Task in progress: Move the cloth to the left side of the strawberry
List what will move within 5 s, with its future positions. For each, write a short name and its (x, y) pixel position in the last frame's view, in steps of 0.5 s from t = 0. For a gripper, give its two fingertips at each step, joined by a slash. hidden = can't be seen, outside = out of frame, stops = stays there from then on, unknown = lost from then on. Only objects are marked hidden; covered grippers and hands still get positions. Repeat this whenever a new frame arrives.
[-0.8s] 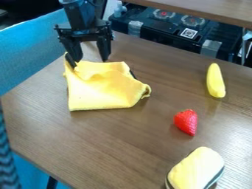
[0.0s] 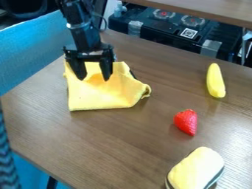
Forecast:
yellow cloth: (102, 86) (105, 81) (108, 77) (116, 67) (124, 63) (125, 79) (120, 94) (123, 89) (127, 84) (131, 78) (133, 75)
black robot gripper: (81, 80)/(106, 81) (87, 81)/(111, 84) (93, 82)/(115, 87) (104, 75)/(125, 79) (112, 70)/(132, 74) (111, 86)/(131, 93) (105, 100)/(125, 110) (108, 96)/(129, 105) (112, 91)/(133, 99) (116, 86)/(137, 93) (119, 83)/(140, 89)

